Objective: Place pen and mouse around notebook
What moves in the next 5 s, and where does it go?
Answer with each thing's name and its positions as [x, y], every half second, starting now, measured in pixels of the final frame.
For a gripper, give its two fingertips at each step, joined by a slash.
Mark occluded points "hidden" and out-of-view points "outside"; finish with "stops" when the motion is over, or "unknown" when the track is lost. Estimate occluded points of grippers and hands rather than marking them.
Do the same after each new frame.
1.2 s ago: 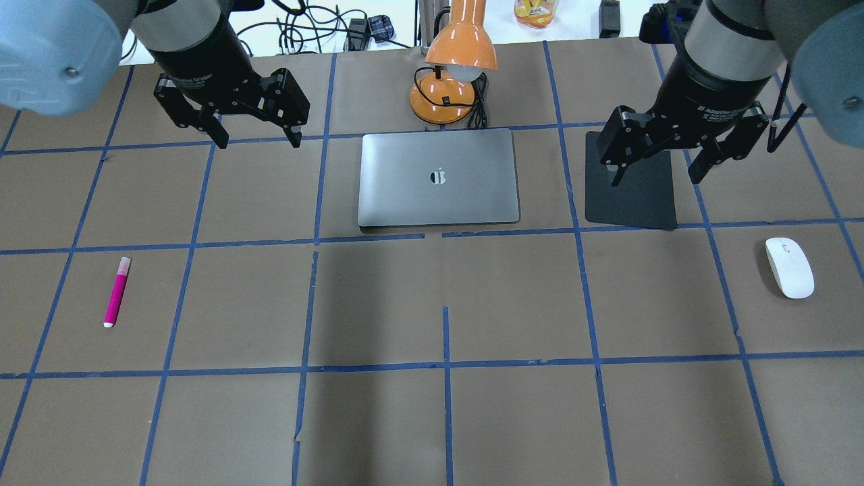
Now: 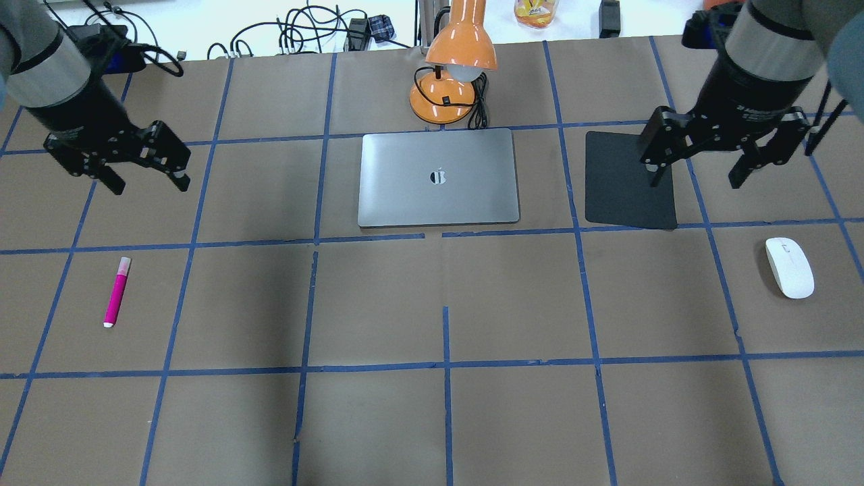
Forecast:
pink pen: [117, 292] [117, 292] [117, 292] [117, 292] [120, 292] [119, 289] [134, 255] [204, 235] [285, 248] [368, 267] [443, 284]
robot's left gripper: [125, 190]/[185, 186] [67, 242]/[121, 234] [88, 267]/[133, 262] [105, 276]/[141, 273] [120, 277]/[130, 276] [119, 271]/[126, 271] [135, 235]/[144, 233] [207, 219]/[216, 213] [310, 237]/[317, 230] [389, 254]/[392, 247] [424, 291]/[426, 284]
robot's right gripper: [657, 182]/[733, 183] [763, 177]/[836, 184] [801, 205]/[862, 208] [797, 239]/[851, 238] [783, 244]/[836, 240] [769, 246]/[819, 244] [762, 255]/[811, 254] [758, 266]/[807, 265] [763, 263]/[811, 261] [768, 262]/[803, 261] [771, 260]/[804, 258]

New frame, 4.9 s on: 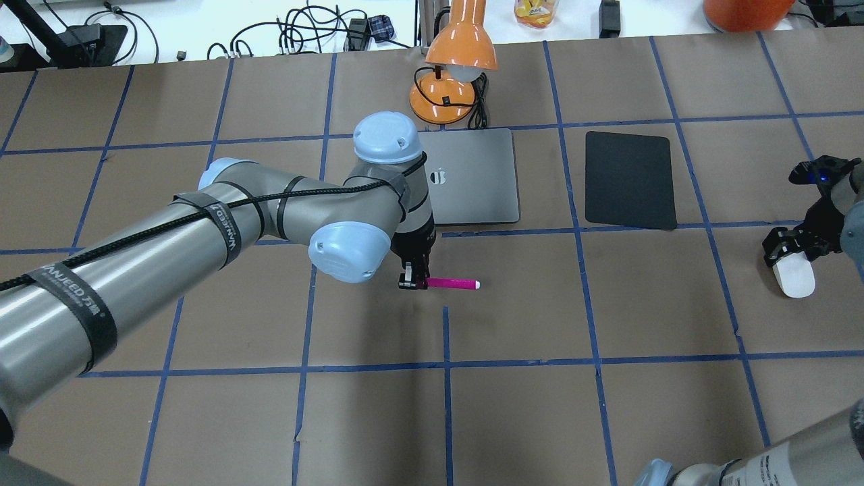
white computer mouse: [791, 267] [769, 241] [747, 215] [726, 188] [665, 161] [636, 154] [629, 160] stops
robot's left gripper: [423, 289]/[425, 281] [423, 297]/[425, 280] [373, 288]/[399, 251] [292, 258]/[346, 234] [255, 208]/[319, 205] [245, 165]/[312, 164] [249, 146]/[316, 145] [244, 148]/[311, 147] stops
robot's right gripper: [771, 260]/[803, 259] [776, 246]/[810, 245] [740, 206]/[774, 204] [680, 165]/[712, 165] [628, 143]/[658, 144] [615, 150]/[646, 151] [611, 144]/[659, 145] [634, 133]/[692, 134] [636, 155]/[706, 155] [618, 170]/[692, 173] [622, 167]/[697, 169]

